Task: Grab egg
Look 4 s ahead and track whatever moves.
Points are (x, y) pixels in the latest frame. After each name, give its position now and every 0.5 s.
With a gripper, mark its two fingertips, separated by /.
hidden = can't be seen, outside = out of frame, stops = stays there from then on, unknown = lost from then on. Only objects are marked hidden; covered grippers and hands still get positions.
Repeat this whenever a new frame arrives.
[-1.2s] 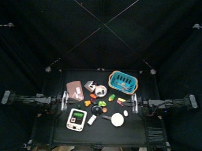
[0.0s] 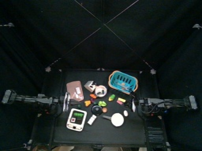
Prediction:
robot's left gripper: (79, 104)/(79, 104) (79, 104)/(79, 104) (81, 105)/(81, 105) (83, 108)/(83, 108) stops
robot's right gripper: (122, 105)/(122, 105) (125, 104)/(125, 104) (126, 107)/(126, 107) (127, 110)/(127, 110) (127, 112)/(128, 112) (124, 113)/(129, 110) (122, 113)/(128, 110) stops

